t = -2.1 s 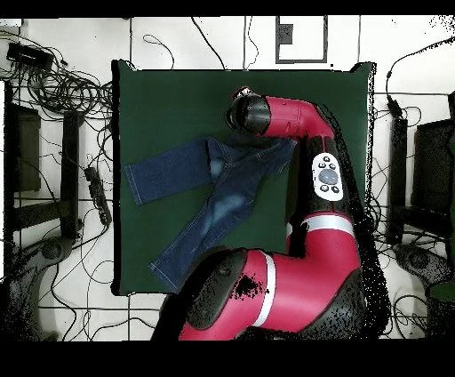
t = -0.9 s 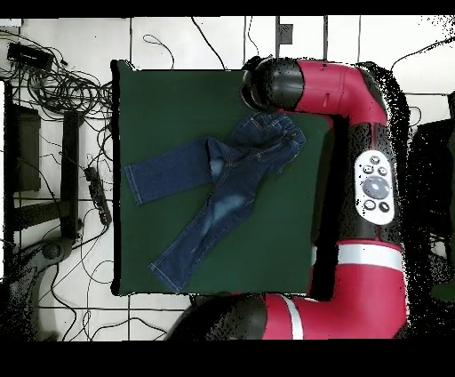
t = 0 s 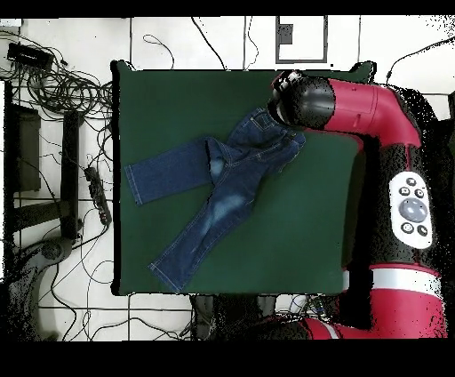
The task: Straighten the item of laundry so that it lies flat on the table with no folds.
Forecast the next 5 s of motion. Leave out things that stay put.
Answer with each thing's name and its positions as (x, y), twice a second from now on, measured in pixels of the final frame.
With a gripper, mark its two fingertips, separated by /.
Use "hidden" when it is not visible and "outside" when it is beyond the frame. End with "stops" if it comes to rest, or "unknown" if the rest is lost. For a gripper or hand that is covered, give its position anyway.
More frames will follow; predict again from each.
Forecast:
gripper: (298, 84)/(308, 96) (285, 90)/(296, 102) (281, 91)/(291, 102) (271, 103)/(282, 113) (264, 115)/(274, 124) (263, 112)/(273, 121) (264, 114)/(264, 114) (259, 111)/(259, 111) (248, 104)/(248, 104) (227, 81)/(227, 81) (219, 57)/(232, 67)

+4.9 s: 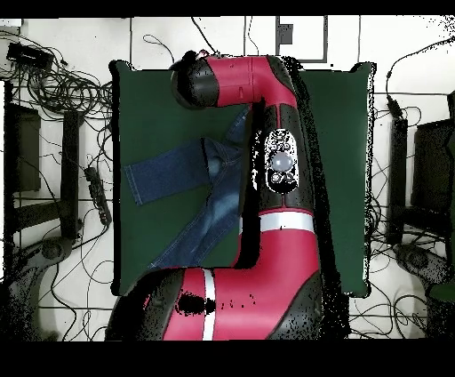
gripper: (219, 61)/(228, 67) (219, 62)/(232, 71) (219, 69)/(231, 78) (235, 85)/(248, 95) (266, 89)/(278, 100) (269, 100)/(281, 110) (266, 113)/(278, 121) (260, 124)/(271, 132) (259, 124)/(270, 132) (265, 126)/(265, 126) (263, 126)/(263, 126)

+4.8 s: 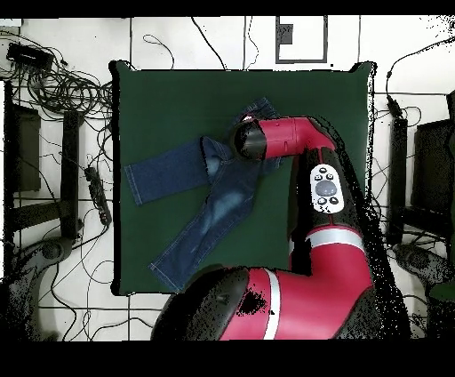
blue denim jeans: (213, 182) (211, 181) (204, 179) (201, 176) (208, 169) (219, 158) (224, 150) (228, 144) (232, 140) stops
gripper: (263, 126)/(263, 126) (250, 117)/(250, 117) (225, 108)/(225, 108) (220, 106)/(220, 106) (240, 86)/(240, 86) (270, 73)/(270, 73) (283, 67)/(283, 67) (288, 59)/(288, 59) (298, 50)/(311, 57) (315, 25)/(330, 33) (306, 27)/(324, 34)

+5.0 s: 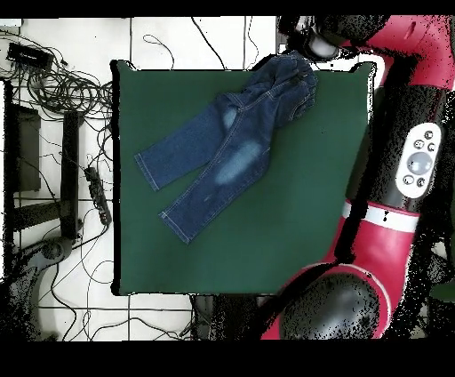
gripper: (307, 26)/(324, 33) (296, 43)/(315, 47) (294, 52)/(314, 55) (286, 65)/(304, 70) (264, 76)/(280, 83) (251, 78)/(267, 87) (248, 87)/(263, 96) (245, 93)/(259, 102) (239, 100)/(253, 109) (240, 103)/(252, 112) (238, 113)/(250, 121)

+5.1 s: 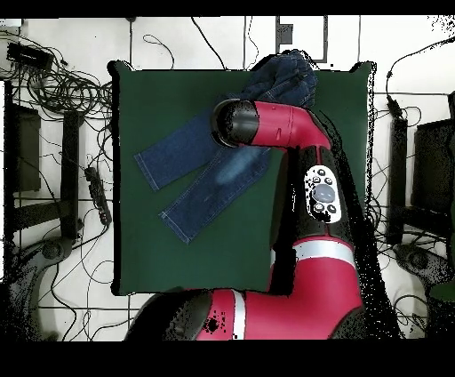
gripper: (237, 116)/(249, 124) (233, 116)/(245, 125) (234, 117)/(246, 125) (240, 119)/(252, 128) (260, 120)/(272, 130) (276, 136)/(288, 147) (276, 159)/(287, 170) (263, 190)/(273, 201) (235, 200)/(246, 208) (213, 208)/(225, 215) (207, 210)/(219, 217)

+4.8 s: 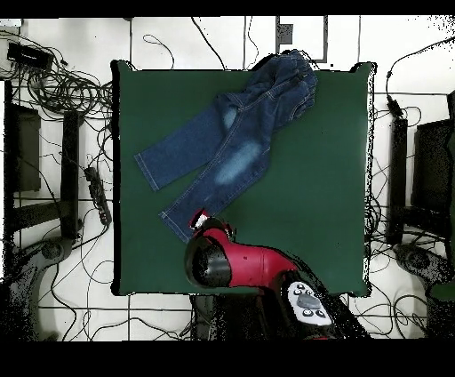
blue denim jeans: (232, 140) (232, 140) (232, 140) (232, 140) (232, 141) (232, 141) (232, 141) (234, 145) (235, 150) (234, 155) (231, 159)
gripper: (209, 209)/(221, 217) (202, 213)/(213, 220) (195, 221)/(205, 227) (194, 220)/(205, 227) (204, 225)/(204, 225) (204, 225)/(204, 225) (203, 226)/(203, 226) (209, 241)/(209, 241) (223, 258)/(223, 258) (214, 265)/(214, 265) (204, 268)/(204, 268)

